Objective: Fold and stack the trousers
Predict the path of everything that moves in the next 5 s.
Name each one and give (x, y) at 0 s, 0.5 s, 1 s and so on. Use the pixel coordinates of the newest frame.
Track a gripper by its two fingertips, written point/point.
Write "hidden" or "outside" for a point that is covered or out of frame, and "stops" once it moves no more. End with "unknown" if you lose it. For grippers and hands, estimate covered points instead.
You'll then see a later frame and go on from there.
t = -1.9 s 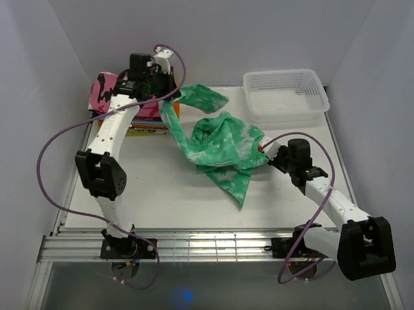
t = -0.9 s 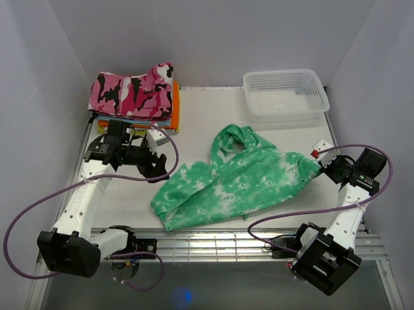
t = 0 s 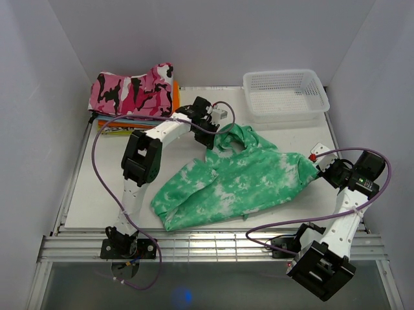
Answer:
green tie-dye trousers: (235, 181) (224, 172) (223, 182) (230, 189) (234, 187) (235, 185) (235, 184) (235, 181) (240, 181) (238, 185) (233, 188)
robot's left gripper: (212, 148)/(212, 148) (185, 106)/(185, 106) (185, 148)/(185, 148) (257, 153)/(257, 153) (208, 132)/(219, 145) (202, 164)/(210, 175) (215, 161)/(215, 161) (191, 141)/(191, 141) (173, 141)/(173, 141) (166, 193)/(166, 193) (161, 190)/(161, 190)
robot's right gripper: (327, 170)/(327, 170) (323, 175)/(323, 174) (319, 180)/(320, 178) (311, 180)/(326, 162) (308, 179)/(322, 163) (296, 171)/(311, 161) (294, 169)/(305, 167) (303, 166)/(303, 166) (309, 174)/(309, 174) (301, 168)/(317, 154) (264, 148)/(274, 138)

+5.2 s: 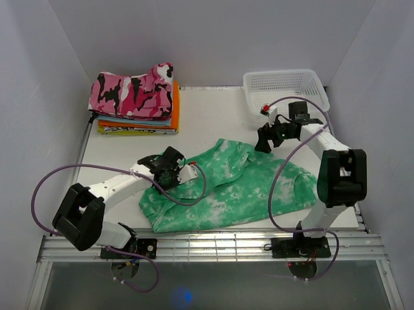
green tie-dye trousers: (231, 189) (230, 189) (237, 180) (226, 197) (223, 197) (219, 195) (219, 194) (223, 193) (235, 184) (245, 178) (246, 179)
robot's left gripper: (163, 186)/(163, 186) (163, 182)/(163, 182) (166, 170)/(166, 170) (161, 180)/(161, 180) (155, 187)/(155, 187) (144, 187)/(144, 187) (142, 186)/(142, 186) (142, 185)/(142, 185) (142, 185)/(142, 185) (166, 152)/(166, 152) (162, 135)/(162, 135)
robot's right gripper: (255, 149)/(265, 139) (251, 155)/(254, 151) (266, 142)/(266, 142) (254, 213)/(253, 208) (243, 195)/(242, 171) (257, 161)/(263, 147) (245, 178)/(252, 174) (244, 177)/(245, 176) (258, 156)/(258, 156) (298, 145)/(299, 145) (310, 145)/(312, 145)

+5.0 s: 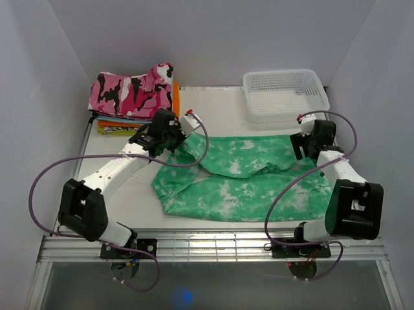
green tie-dye trousers: (246, 179) (249, 180) (248, 178) (248, 178) (248, 178) (249, 178) (244, 180) (238, 181) stops
robot's left gripper: (180, 140)/(180, 140) (217, 135)/(223, 144) (187, 151)/(193, 157) (199, 161)/(205, 166) (192, 159)/(192, 159) (130, 160)/(130, 160) (103, 206)/(103, 206) (81, 171)/(95, 178) (119, 161)/(128, 167) (174, 134)/(181, 137) (178, 140)/(186, 142)
robot's right gripper: (300, 151)/(320, 145) (290, 150)/(309, 143) (285, 170)/(302, 161) (284, 178)/(301, 171) (287, 182)/(304, 175) (290, 181)/(307, 174) (293, 180)/(310, 172) (291, 181)/(308, 172) (286, 174)/(301, 165) (288, 169)/(304, 162) (289, 172)/(305, 165)

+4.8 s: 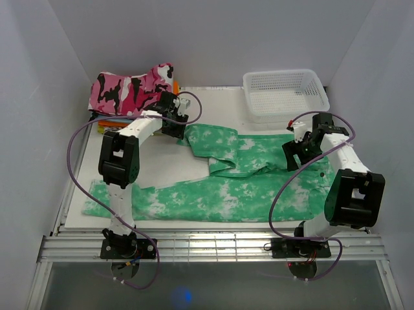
green tie-dye trousers: (237, 181) (236, 181) (236, 181) (229, 181) (223, 180) stops
robot's left gripper: (175, 136)/(183, 138) (178, 142)/(185, 143) (174, 150)/(174, 150) (97, 145)/(97, 145) (93, 142)/(97, 145) (122, 133)/(130, 140) (136, 182)/(141, 190) (122, 176)/(129, 182) (105, 188)/(114, 191) (89, 191)/(101, 191) (91, 188)/(101, 188)
robot's right gripper: (289, 170)/(305, 163) (290, 173)/(306, 166) (292, 174)/(308, 166) (294, 179)/(310, 172) (292, 171)/(308, 162) (297, 161)/(306, 156) (313, 183)/(326, 175) (265, 173)/(270, 162) (210, 183)/(210, 170) (197, 192)/(197, 178) (193, 187)/(193, 178)

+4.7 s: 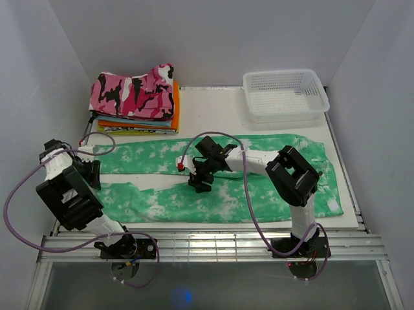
robot's left gripper: (88, 188)/(100, 188) (94, 187)/(98, 187) (86, 184)/(86, 184) (75, 193)/(75, 193) (62, 189)/(79, 186) (70, 183)/(87, 183) (110, 181)/(124, 186) (148, 158)/(159, 165) (165, 145)/(175, 152) (143, 164)/(153, 170) (139, 149)/(151, 155)
robot's right gripper: (196, 192)/(196, 179) (193, 184)/(193, 182) (195, 178)/(195, 178) (199, 182)/(199, 182) (196, 184)/(196, 180) (199, 174)/(203, 157) (259, 175)/(268, 161) (312, 168)/(326, 165) (317, 189)/(331, 187) (326, 194)/(338, 191) (325, 141)/(338, 140)

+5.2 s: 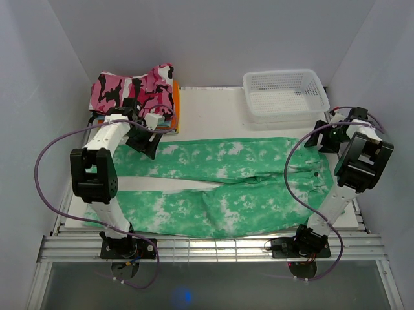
green tie-dye trousers: (220, 187) (220, 187) (220, 185) (222, 185) (225, 185) (228, 184) (230, 183) (229, 181) (228, 178) (228, 184) (228, 191)
robot's left gripper: (142, 151)/(154, 158) (141, 152)/(154, 159) (141, 151)/(154, 157) (140, 150)/(156, 157) (139, 182)/(153, 189) (135, 178)/(148, 186) (124, 205)/(135, 213) (124, 172)/(135, 179) (134, 147)/(146, 153) (128, 169)/(138, 176) (115, 135)/(128, 145)
robot's right gripper: (305, 146)/(319, 151) (301, 141)/(304, 142) (292, 137)/(306, 134) (295, 138)/(312, 132) (286, 168)/(299, 162) (302, 168)/(320, 163) (301, 166)/(314, 160) (298, 155)/(309, 149) (276, 157)/(285, 151) (273, 175)/(279, 169) (294, 141)/(304, 131)

